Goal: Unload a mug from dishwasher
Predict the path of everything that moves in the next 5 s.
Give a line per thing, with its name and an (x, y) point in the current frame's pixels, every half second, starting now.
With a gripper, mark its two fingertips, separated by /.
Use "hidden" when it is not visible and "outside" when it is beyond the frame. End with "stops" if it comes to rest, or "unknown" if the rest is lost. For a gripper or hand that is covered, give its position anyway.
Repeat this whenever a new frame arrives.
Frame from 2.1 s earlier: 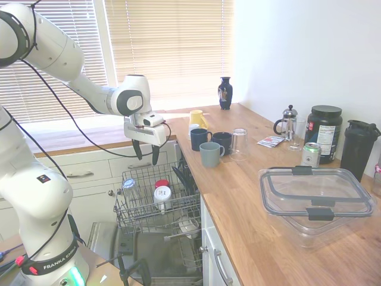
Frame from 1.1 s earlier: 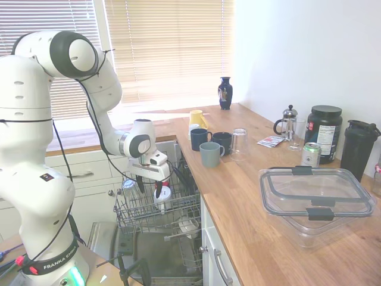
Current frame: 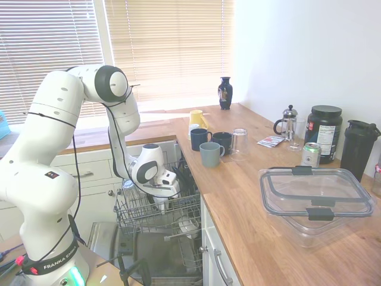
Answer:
white mug: (163, 198) (163, 198) (164, 198) (167, 197) (170, 197) (173, 196) (173, 192) (170, 191) (164, 188) (156, 188) (149, 187)
gray wire dishwasher rack: (162, 199) (162, 199) (163, 199) (167, 198) (170, 198) (173, 197) (173, 197) (171, 197) (165, 198) stops
gripper: (170, 209)/(155, 207) (170, 211)/(155, 209) (171, 211)/(156, 209) (169, 209)/(160, 208) (169, 208)/(167, 207) (171, 207)/(169, 207) (168, 202)/(166, 202) (165, 198)/(163, 198) (159, 194)/(157, 194) (153, 186)/(151, 186) (152, 176)/(150, 176)

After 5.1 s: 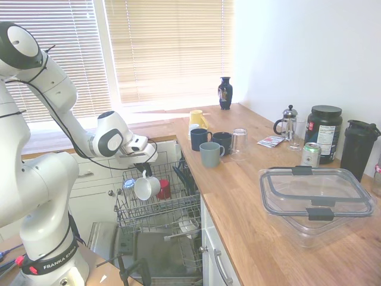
white mug: (147, 187) (147, 173) (157, 167) (168, 161) (180, 155) (188, 149) (192, 147) (194, 147) (196, 147) (199, 148) (202, 148)
gripper: (151, 174)/(149, 174) (150, 161)/(148, 161) (160, 155)/(158, 155) (174, 147)/(172, 146) (186, 140)/(184, 140) (193, 137)/(191, 137) (198, 136)/(197, 136) (203, 141)/(201, 141) (206, 142)/(204, 142) (209, 144)/(207, 144) (214, 145)/(212, 144)

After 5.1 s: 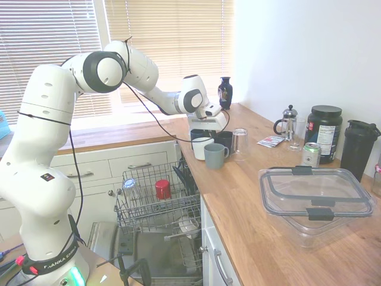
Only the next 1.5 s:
gripper: (215, 145)/(213, 144) (216, 144)/(214, 144) (221, 141)/(214, 140) (214, 130)/(200, 130)

